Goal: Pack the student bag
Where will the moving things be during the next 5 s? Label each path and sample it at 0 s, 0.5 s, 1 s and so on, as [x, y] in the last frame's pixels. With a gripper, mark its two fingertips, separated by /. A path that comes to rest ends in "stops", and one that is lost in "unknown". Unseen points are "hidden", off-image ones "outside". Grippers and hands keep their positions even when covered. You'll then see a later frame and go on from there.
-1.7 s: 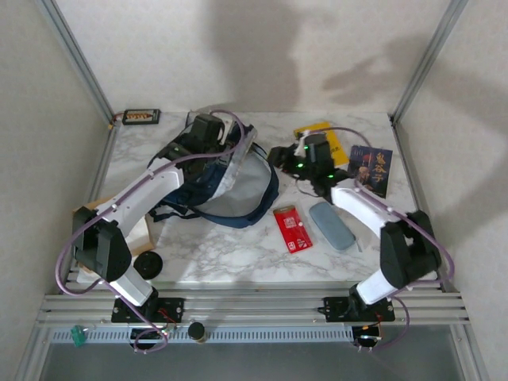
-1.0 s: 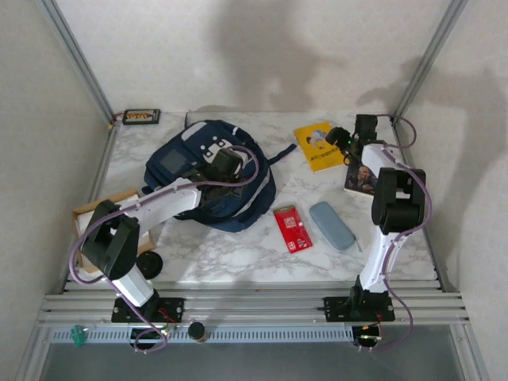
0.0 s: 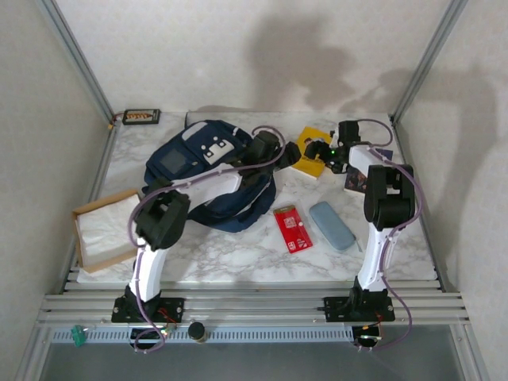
yellow book: [311, 152] [310, 153] [310, 153] [314, 155] [316, 156] [316, 156] [317, 155] [317, 150] [306, 146] [278, 146] [266, 144]
robot's left gripper: [281, 159]/[297, 152] [286, 149]/[302, 142] [285, 156]/[300, 150] [291, 164]/[305, 160] [293, 168]/[306, 165] [294, 168]/[306, 165] [293, 169]/[306, 166] [293, 169]/[307, 165] [263, 150]/[279, 140] [253, 165]/[263, 153] [256, 155]/[256, 154]
robot's right gripper: [308, 155]/[326, 165] [308, 156]/[323, 166] [305, 161]/[320, 170] [319, 163]/[335, 175] [318, 165]/[332, 175] [318, 166]/[327, 172] [323, 164]/[327, 166] [324, 160]/[326, 161] [315, 142]/[317, 143] [283, 159]/[284, 160] [281, 159]/[286, 163]

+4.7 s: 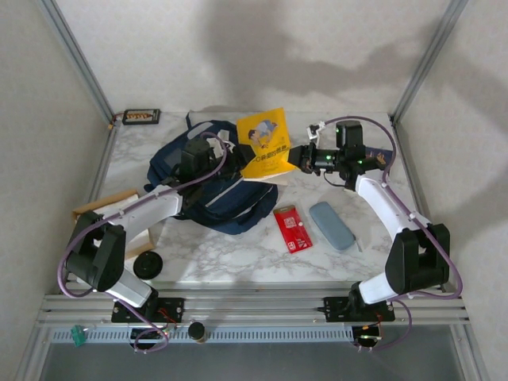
yellow book: [265, 146] [269, 144] [272, 143] [276, 145] [281, 147] [308, 156] [308, 165] [292, 173] [276, 181] [247, 176] [218, 170]
robot's left gripper: [254, 161]/[259, 153] [257, 154]/[258, 153] [263, 154]/[264, 153] [261, 158]/[262, 156] [258, 161]/[265, 157] [246, 186]/[262, 192] [252, 199]/[261, 204] [256, 192]/[256, 193] [245, 150]/[245, 151] [239, 146]/[240, 147] [232, 141]/[233, 142]
robot's right gripper: [282, 159]/[283, 160] [281, 158]/[294, 168] [288, 153]/[293, 161] [290, 159]/[292, 163] [297, 162]/[298, 164] [324, 168]/[326, 170] [328, 168]/[330, 170] [326, 170]/[327, 172] [295, 187]/[296, 188] [245, 191]/[246, 192] [232, 170]/[239, 172]

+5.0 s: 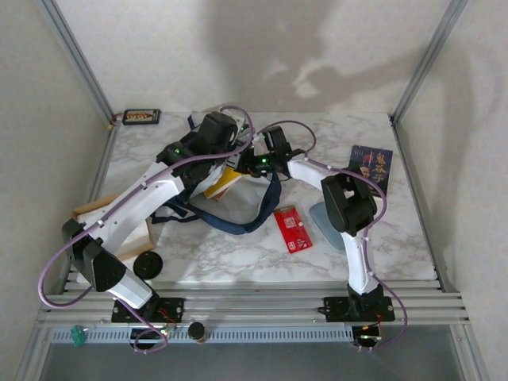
dark blue book with portrait: [368, 171] [368, 171] [368, 171] [368, 171] [368, 171] [368, 171] [355, 169] [333, 165] [317, 161] [311, 160] [305, 159]
robot's left gripper: [233, 142]/[234, 142] [233, 141]/[234, 142] [235, 145]/[236, 146] [241, 163]/[242, 163] [255, 188]/[265, 192] [272, 175]/[290, 178] [278, 180]/[296, 180] [276, 179]/[293, 179] [275, 179]/[293, 177] [272, 181]/[290, 179] [271, 182]/[289, 179]
robot's right gripper: [232, 169]/[237, 171] [236, 182]/[246, 184] [227, 180]/[231, 180] [278, 163]/[288, 166] [357, 160]/[372, 176] [375, 158]/[392, 177] [370, 159]/[387, 176] [334, 153]/[355, 163] [325, 161]/[342, 169] [320, 167]/[332, 173] [312, 164]/[321, 169]

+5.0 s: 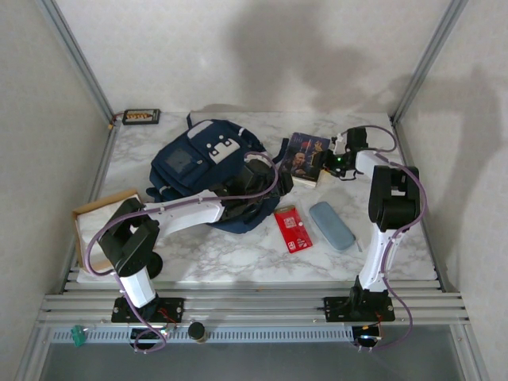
dark blue book with portrait: [305, 159] [304, 159] [295, 155] [291, 152] [292, 152] [306, 155] [270, 151] [250, 153] [244, 150] [247, 147] [255, 145]
robot's left gripper: [271, 182]/[289, 179] [267, 181]/[285, 177] [265, 187]/[282, 184] [266, 186]/[282, 183] [268, 183]/[285, 179] [259, 162]/[277, 154] [221, 159]/[237, 144] [230, 167]/[237, 149] [233, 161]/[233, 151] [235, 153]/[235, 151] [246, 147]/[246, 145]
robot's right gripper: [312, 164]/[321, 169] [310, 168]/[320, 173] [302, 164]/[309, 168] [302, 159]/[304, 161] [304, 158]/[305, 158] [320, 139]/[320, 139] [284, 142]/[284, 143] [261, 143]/[261, 143] [263, 147]/[263, 147] [265, 154]/[272, 161] [267, 158]/[270, 167]

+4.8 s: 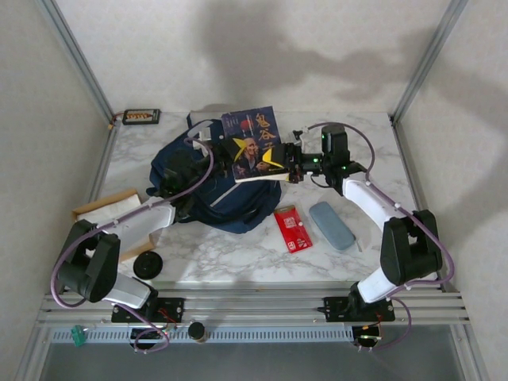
dark blue book with portrait: [255, 145] [255, 145] [301, 143] [317, 153] [315, 156] [302, 166] [288, 176] [257, 187] [223, 176] stops
robot's left gripper: [245, 146]/[245, 144] [246, 149]/[247, 147] [239, 166]/[253, 165] [253, 194]/[267, 198] [259, 196]/[269, 200] [263, 196]/[263, 197] [258, 170]/[258, 171] [248, 151]/[248, 151] [240, 145]/[240, 145] stops
robot's right gripper: [264, 159]/[270, 171] [271, 161]/[272, 163] [307, 156]/[309, 158] [323, 165]/[325, 167] [323, 166]/[325, 169] [323, 168]/[324, 171] [313, 175]/[315, 178] [269, 196]/[270, 198] [236, 182]/[238, 183] [248, 180]/[261, 185] [242, 192]/[249, 194]

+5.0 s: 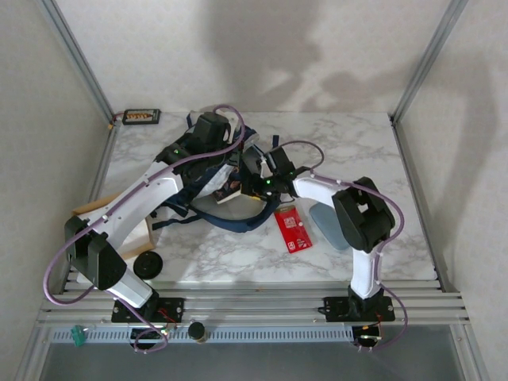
navy blue backpack: [217, 175] [216, 174] [215, 173] [216, 171] [218, 165] [220, 159] stops
robot's left gripper: [239, 145]/[239, 145] [240, 146]/[241, 146] [251, 168]/[253, 168] [203, 172]/[221, 168] [174, 195]/[190, 184] [182, 201]/[194, 189] [184, 201]/[195, 190] [185, 201]/[195, 190] [184, 200]/[194, 190] [176, 191]/[182, 184] [186, 196]/[195, 184]
robot's right gripper: [242, 192]/[249, 195] [239, 172]/[244, 173] [271, 180]/[281, 181] [240, 220]/[253, 220] [261, 199]/[272, 200] [222, 218]/[236, 216] [211, 213]/[221, 212] [214, 206]/[223, 206] [221, 205]/[221, 204] [237, 207]/[237, 207] [237, 210]/[238, 210]

